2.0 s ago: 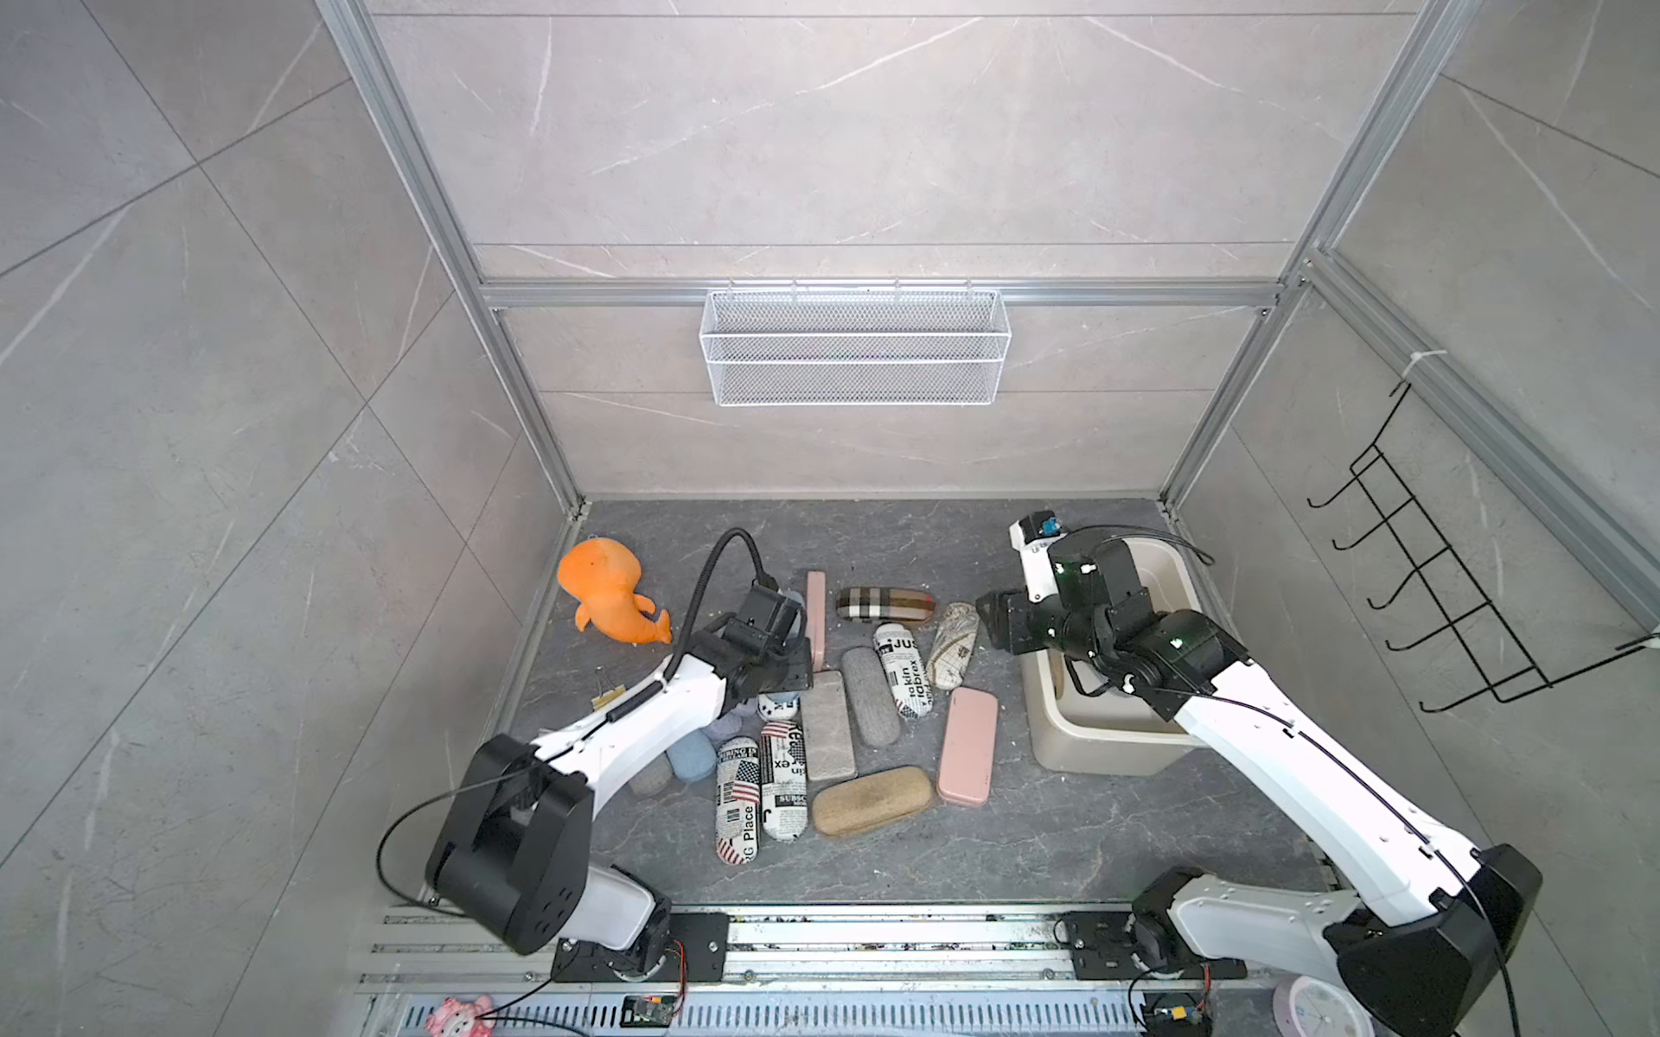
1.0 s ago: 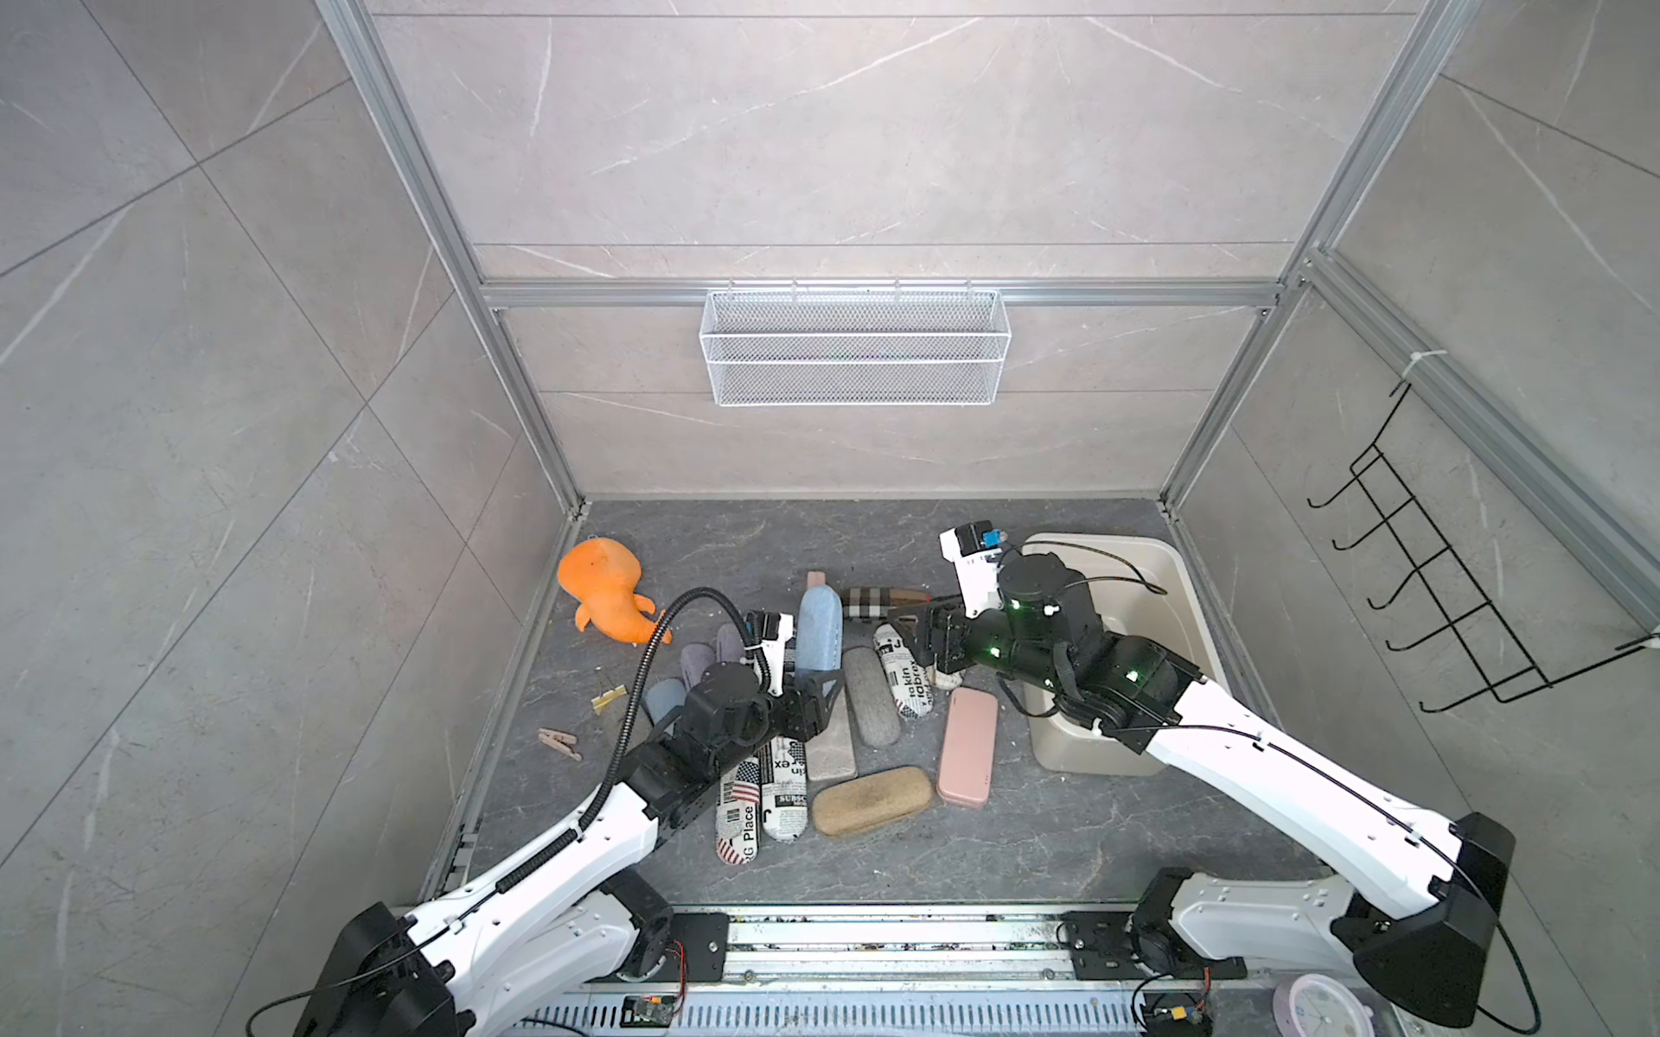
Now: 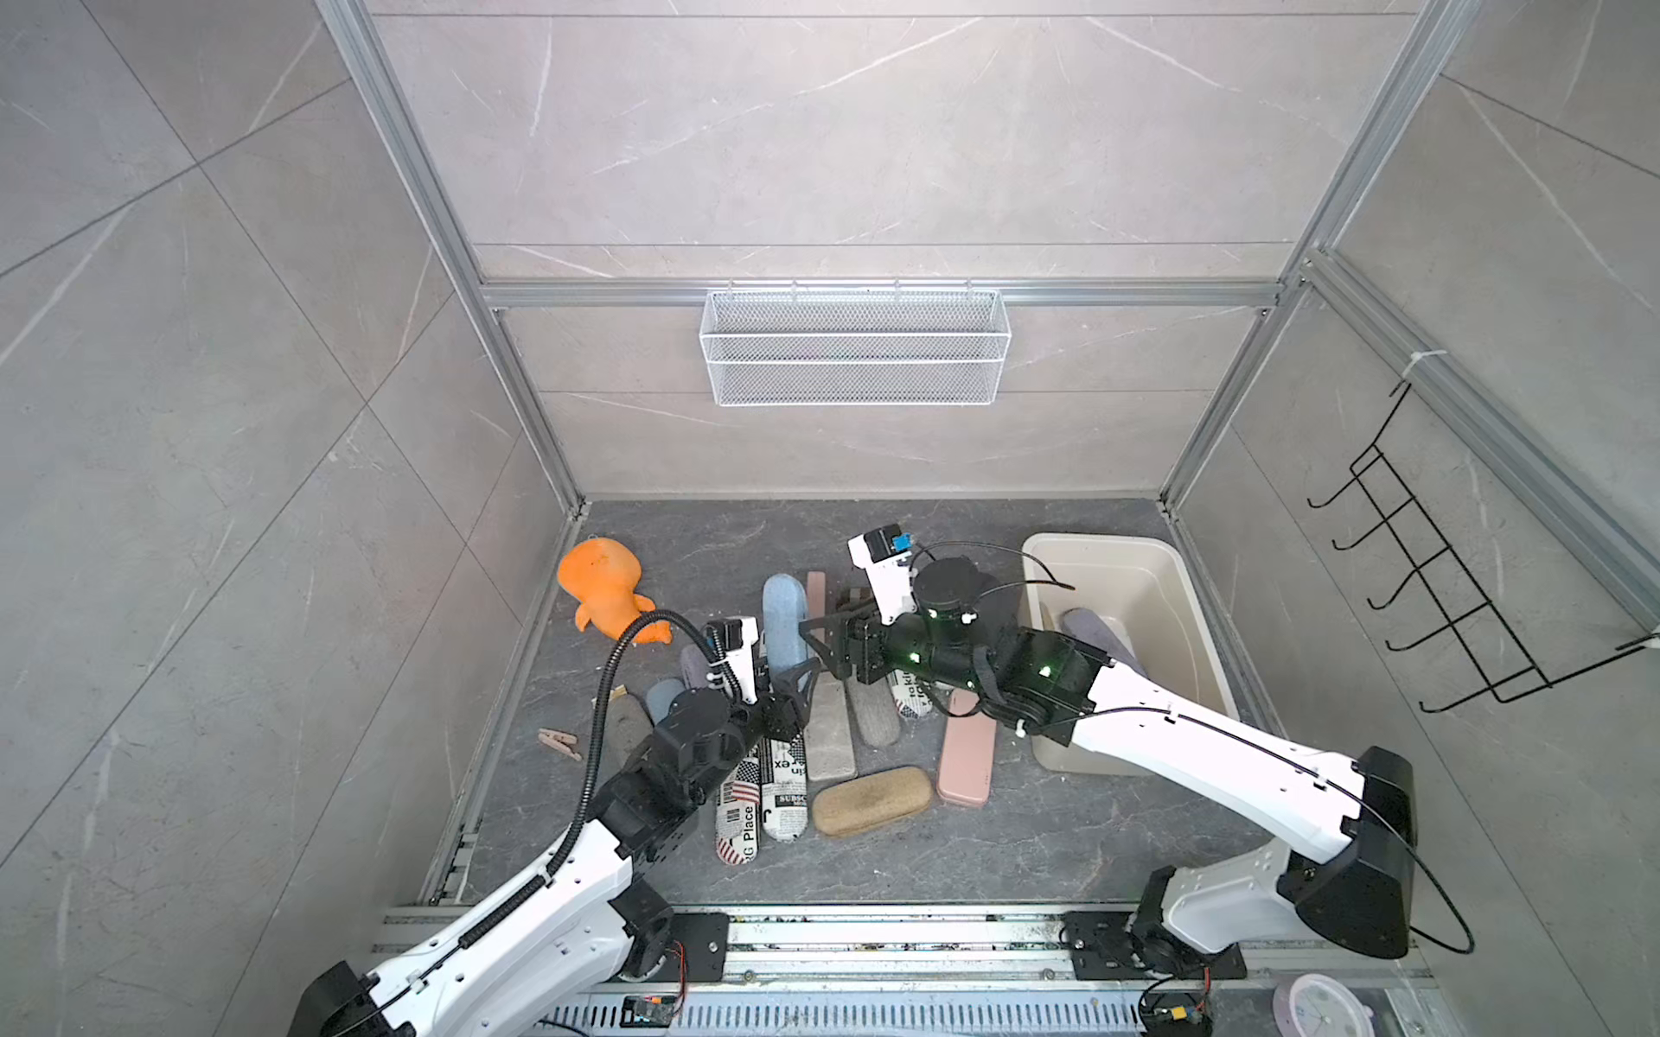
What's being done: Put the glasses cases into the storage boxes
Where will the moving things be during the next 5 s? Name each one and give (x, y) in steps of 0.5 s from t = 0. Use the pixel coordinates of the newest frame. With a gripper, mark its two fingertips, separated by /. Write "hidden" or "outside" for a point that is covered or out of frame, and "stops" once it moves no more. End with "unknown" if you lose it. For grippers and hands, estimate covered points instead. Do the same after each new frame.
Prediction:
light blue glasses case: (786, 625) (788, 625) (788, 625) (789, 625) (794, 612) (895, 623) (996, 634) (1097, 646) (1079, 648) stops
robot's left gripper: (780, 657)/(817, 662) (784, 656)/(819, 662) (786, 656)/(822, 662) (779, 655)/(829, 664) (756, 673)/(814, 683) (715, 693)/(775, 685) (721, 693)/(783, 681) (725, 683)/(787, 671) (725, 686)/(787, 675) (760, 680)/(817, 679) (800, 714)/(857, 724)
robot's right gripper: (801, 628)/(841, 611) (777, 625)/(814, 612) (772, 628)/(801, 619) (771, 625)/(791, 619) (775, 599)/(797, 593) (883, 553)/(907, 549) (1078, 556)/(1106, 559) (1089, 603)/(1114, 604) (1063, 621)/(1093, 620) (1054, 585)/(1089, 588) (1023, 596)/(1063, 601)

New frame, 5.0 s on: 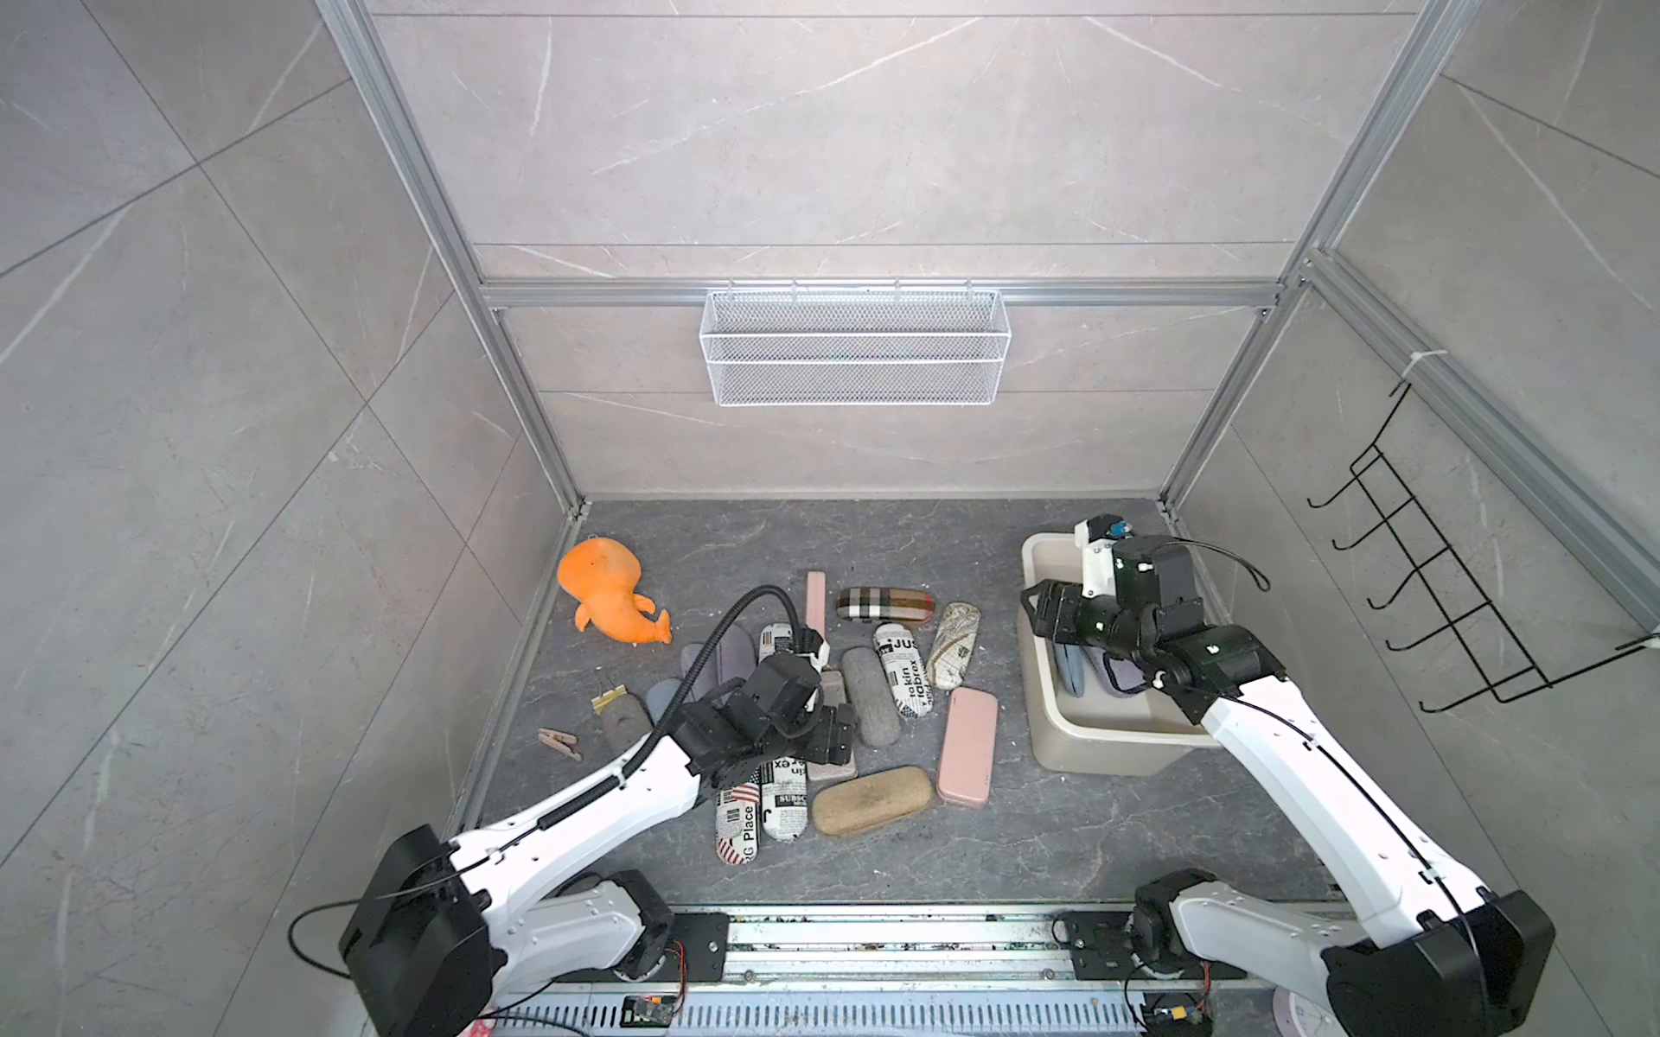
pink glasses case: (814, 620) (814, 620) (814, 620) (814, 620) (814, 620) (820, 596) (841, 598) (863, 600) (884, 601) (880, 593) (968, 613)
robot's left gripper: (800, 714)/(857, 724) (780, 643)/(835, 641) (801, 624)/(838, 625) (801, 640)/(828, 641) (804, 639)/(823, 640) (806, 626)/(826, 627) (851, 641)/(869, 647) (868, 632)/(885, 641) (868, 632)/(885, 640) (849, 623)/(894, 641) (732, 669)/(787, 661)
robot's right gripper: (1023, 596)/(1063, 601) (1016, 608)/(1056, 612) (1018, 614)/(1059, 618) (1018, 612)/(1057, 615) (1016, 612)/(1054, 615) (1015, 611)/(1052, 614) (966, 597)/(1003, 598) (889, 579)/(940, 578) (859, 579)/(904, 579) (854, 571)/(891, 572) (987, 519)/(1035, 521)

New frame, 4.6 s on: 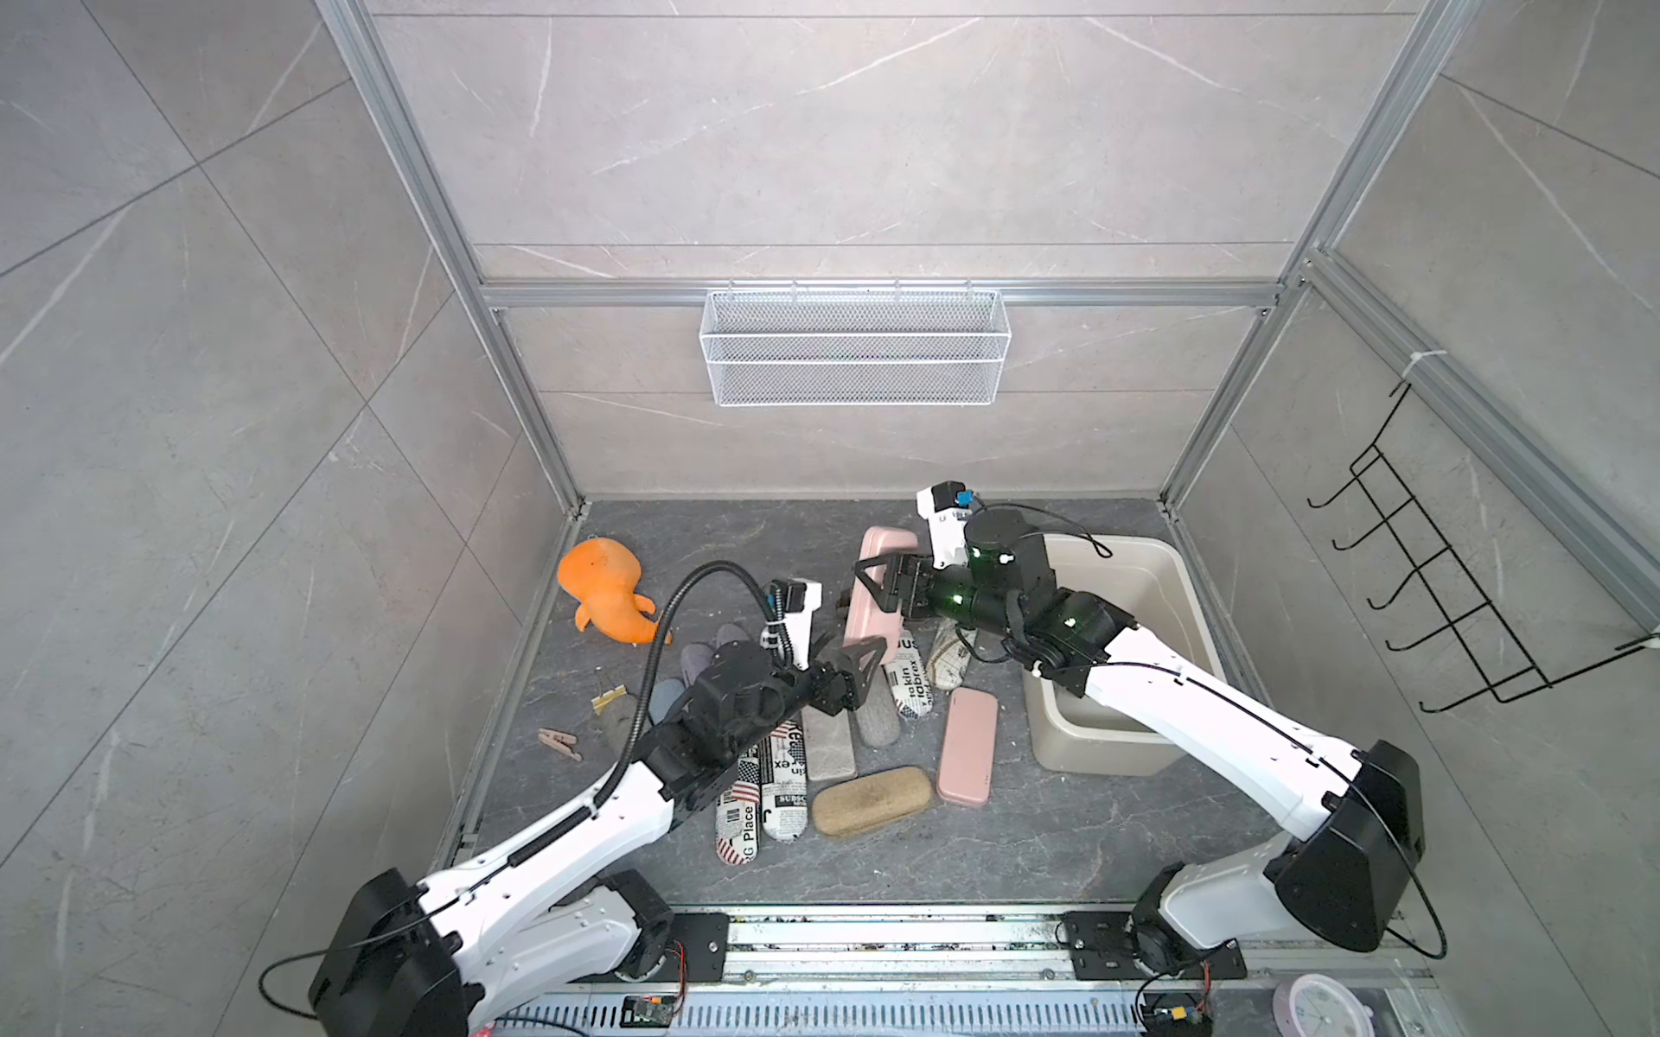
pink glasses case: (879, 591) (991, 618) (1102, 645) (1135, 652) (1117, 648) stops
robot's left gripper: (836, 625)/(884, 643) (717, 683)/(771, 671) (706, 699)/(761, 679) (707, 701)/(761, 681) (705, 708)/(760, 686) (692, 694)/(750, 671) (667, 711)/(725, 683) (676, 707)/(734, 679) (674, 680)/(732, 651) stops
robot's right gripper: (858, 567)/(896, 567) (1037, 524)/(1089, 529) (1130, 608)/(1185, 619) (1114, 609)/(1164, 613) (1091, 604)/(1150, 608) (1049, 563)/(1108, 564) (1002, 557)/(1059, 552) (991, 587)/(1046, 582) stops

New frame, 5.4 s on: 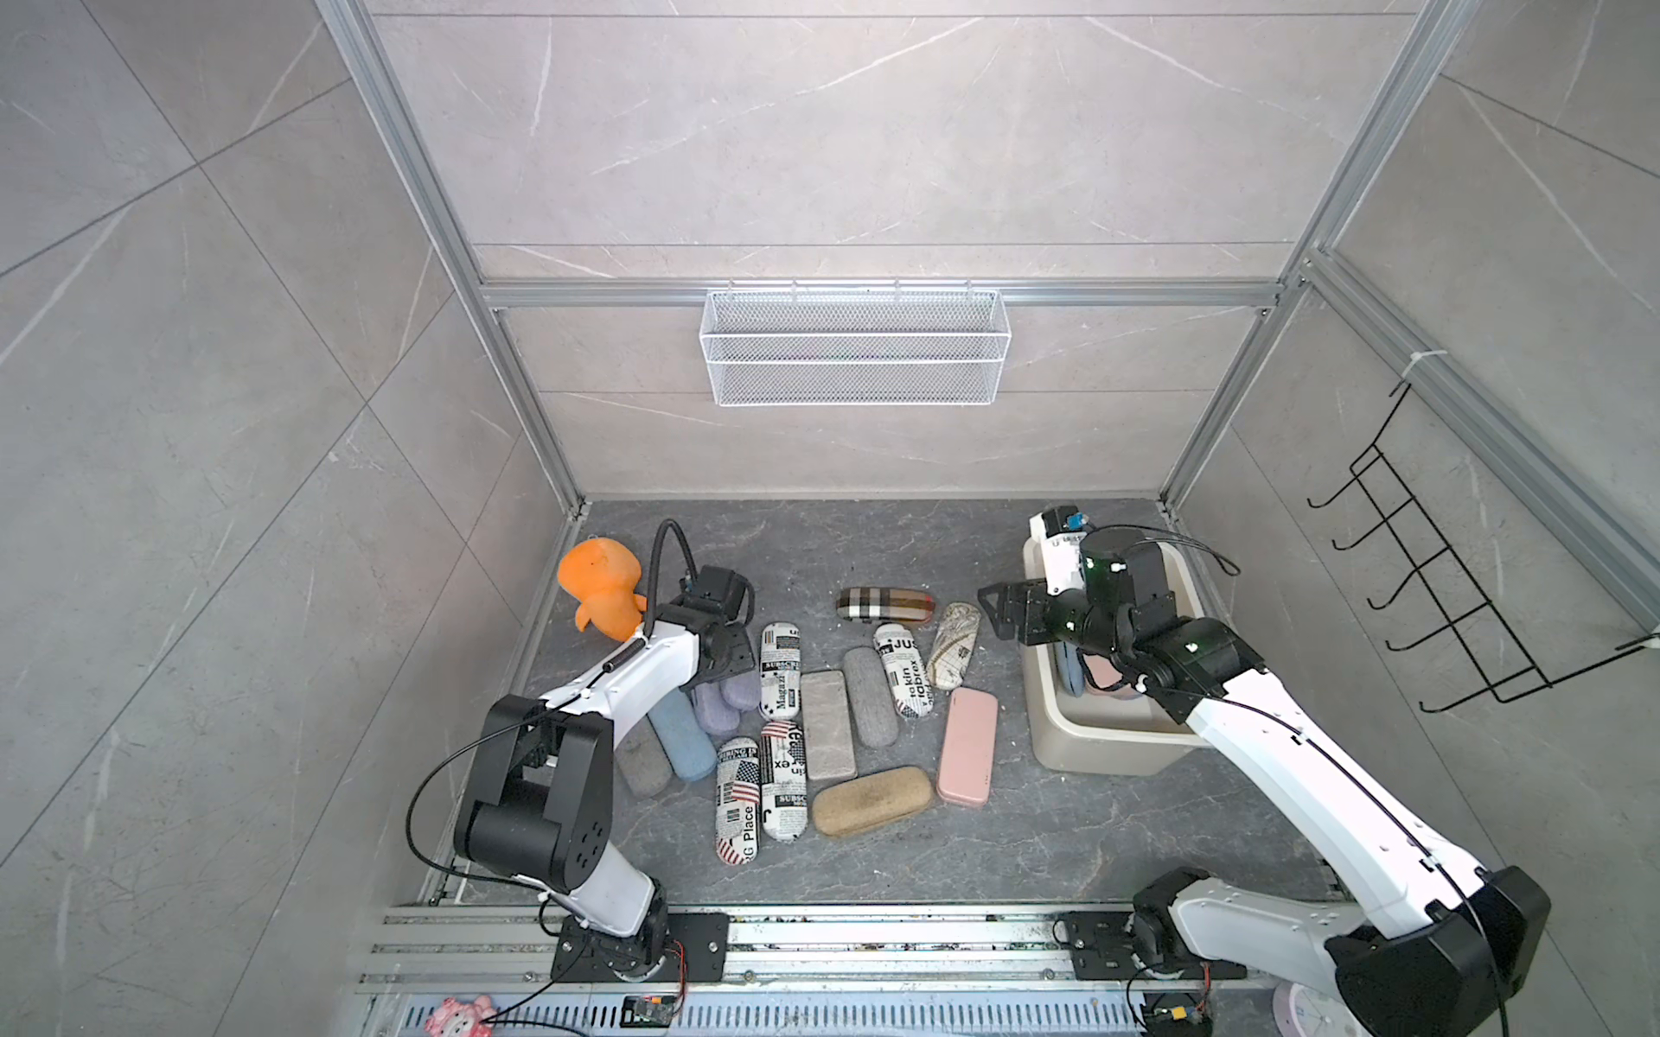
lavender glasses case: (739, 666) (770, 646) (768, 650) (768, 653) (768, 656) (768, 656) (773, 661) (773, 666) (841, 620) (898, 627) (916, 633)
lavender glasses case: (708, 692) (738, 667) (727, 674) stops
newspaper-print glasses case: (778, 671) (807, 658) (809, 658) (809, 658) (809, 658) (812, 658) (819, 658) (820, 658) hidden (820, 658) (820, 658)
grey oval glasses case: (869, 697) (890, 700) (892, 700) (892, 700) (892, 700) (892, 700) (907, 702) stops
newspaper-print glasses case: (903, 669) (929, 674) stops
robot's left gripper: (701, 672)/(741, 658) (733, 650)/(774, 639) (751, 652)/(795, 644) (749, 663)/(786, 660) (746, 665)/(796, 664) (751, 658)/(791, 656) (750, 683)/(795, 681) (752, 688)/(792, 687) (818, 647)/(857, 658) (888, 655)/(925, 675) (897, 662)/(933, 682)
robot's right gripper: (980, 594)/(1031, 589) (978, 595)/(1029, 590) (975, 597)/(1026, 591) (973, 598)/(1024, 592) (970, 600)/(1022, 593) (968, 601)/(1020, 594) (964, 604)/(1016, 596) (961, 607)/(1012, 598) (935, 622)/(971, 617) (953, 653)/(985, 647) (928, 629)/(951, 628)

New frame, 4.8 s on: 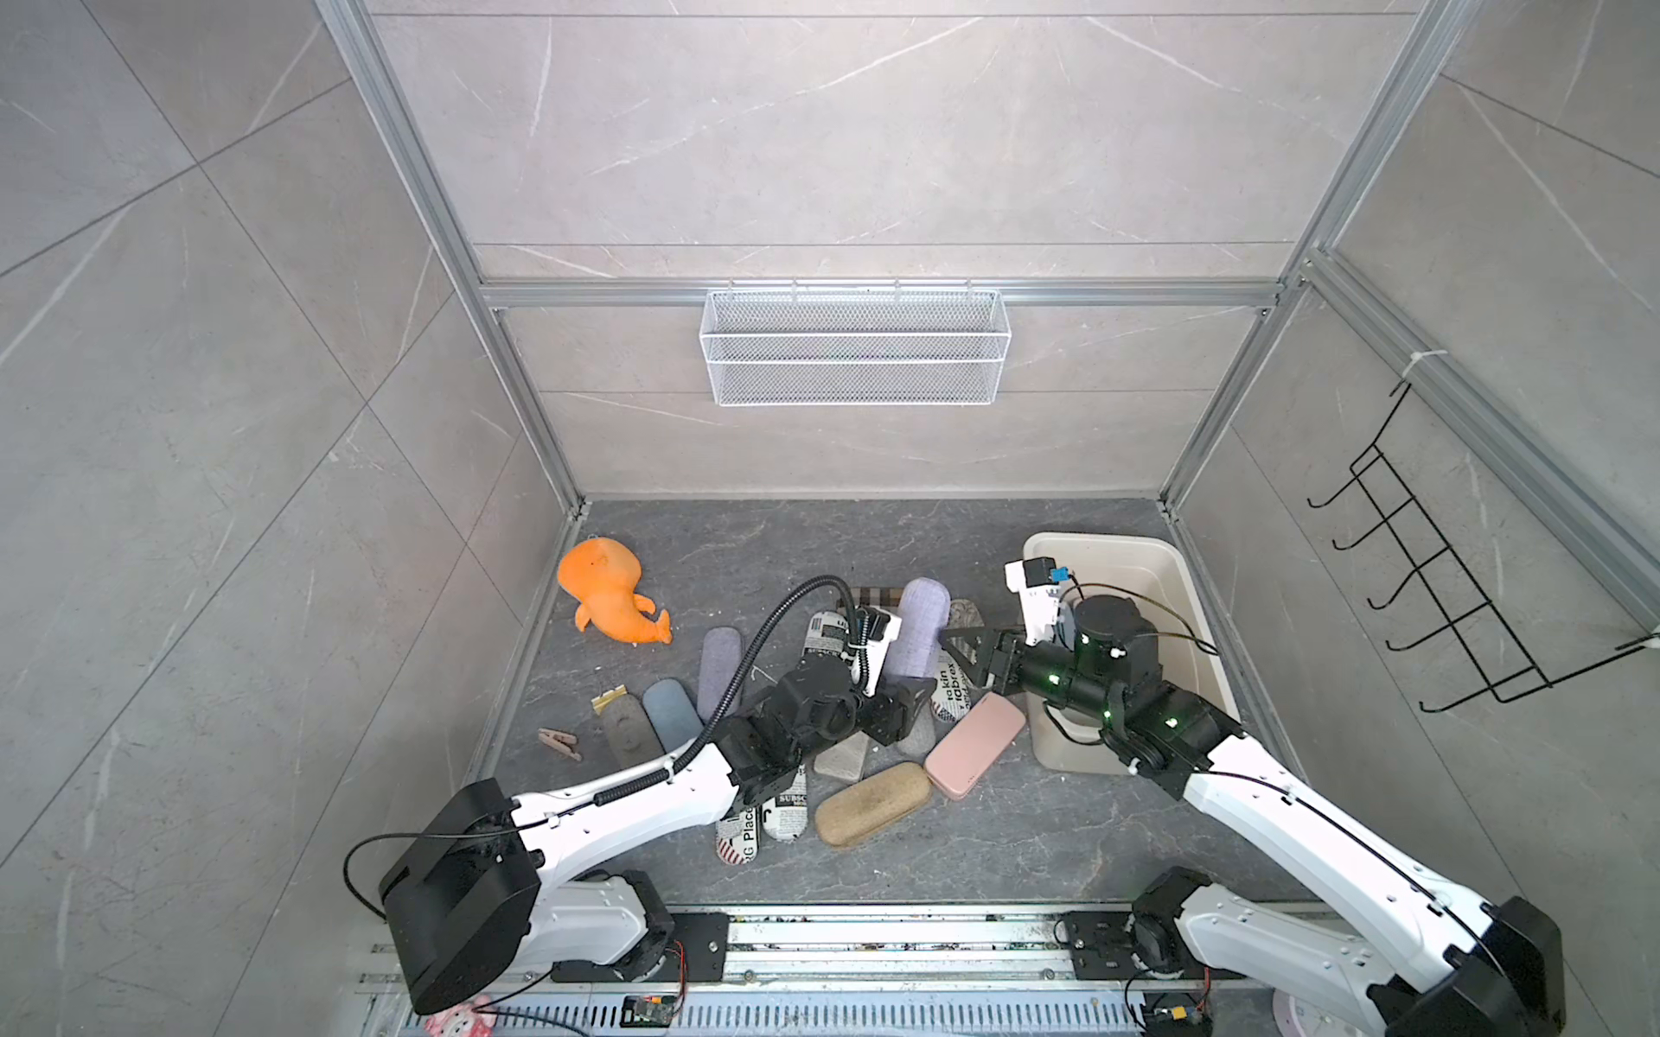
lavender glasses case: (916, 633) (916, 633) (916, 625) (980, 568) (1095, 588) (1063, 674) stops
robot's left gripper: (897, 662)/(933, 683) (896, 661)/(933, 681) (891, 652)/(941, 680) (809, 663)/(871, 674) (790, 676)/(854, 685) (789, 679)/(852, 686) (791, 683)/(854, 691) (762, 679)/(829, 680) (707, 694)/(771, 678) stops
robot's right gripper: (940, 636)/(964, 635) (912, 631)/(932, 630) (912, 626)/(927, 624) (976, 564)/(999, 560) (1078, 589)/(1106, 590) (1047, 660)/(1073, 660) (1038, 673)/(1077, 677) (1034, 610)/(1081, 616) (1006, 616)/(1053, 617) (1012, 635)/(1030, 633) (1011, 649)/(1032, 647)

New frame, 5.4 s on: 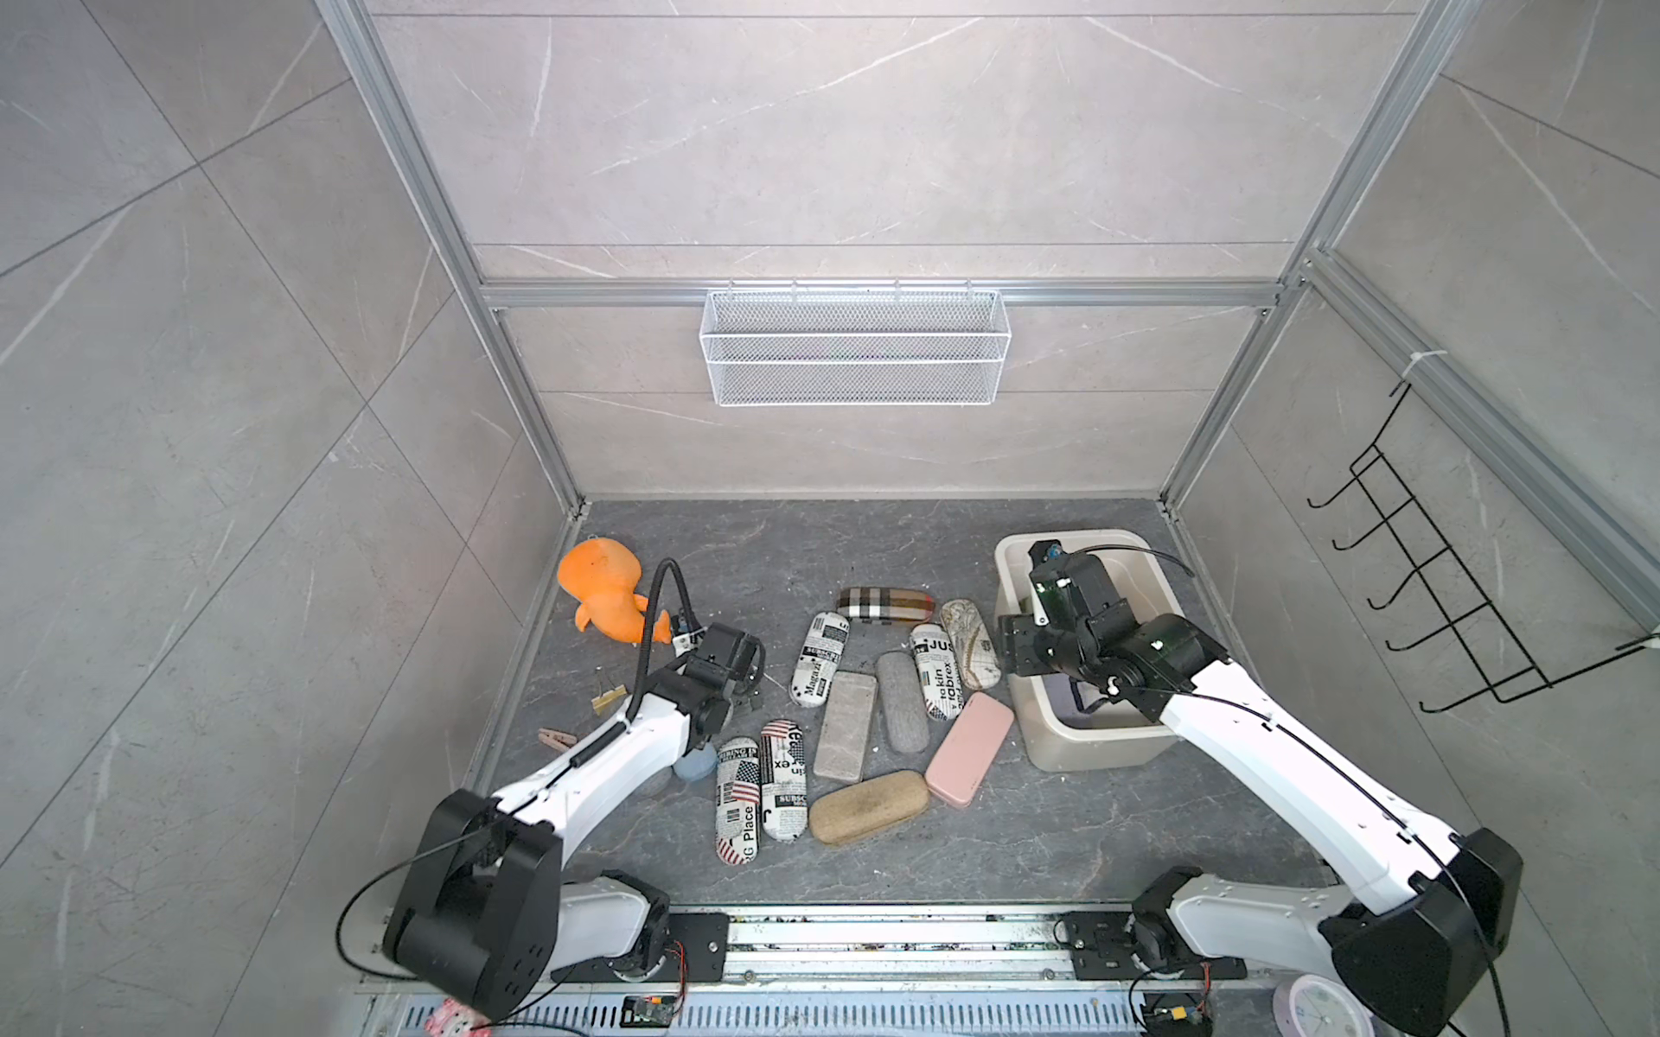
lavender glasses case: hidden (718, 674) (725, 674) (742, 687) (822, 642) (869, 630) (877, 630) (874, 624) (871, 617) (975, 628) (1079, 638)
robot's left gripper: (677, 706)/(739, 685) (696, 686)/(755, 676) (704, 686)/(749, 681) (731, 693)/(773, 688) (809, 650)/(846, 659) (860, 651)/(897, 665) (860, 648)/(897, 662) (857, 647)/(896, 661) (835, 641)/(887, 660) (756, 672)/(815, 674) (741, 682)/(803, 682)
robot's right gripper: (999, 636)/(1050, 631) (1003, 629)/(1059, 624) (1000, 635)/(1050, 629) (989, 633)/(1034, 626) (943, 606)/(978, 605) (907, 616)/(937, 616) (879, 620)/(903, 620) (870, 628)/(888, 627) (872, 607)/(889, 606) (928, 582)/(946, 580) (1093, 583)/(1115, 586)

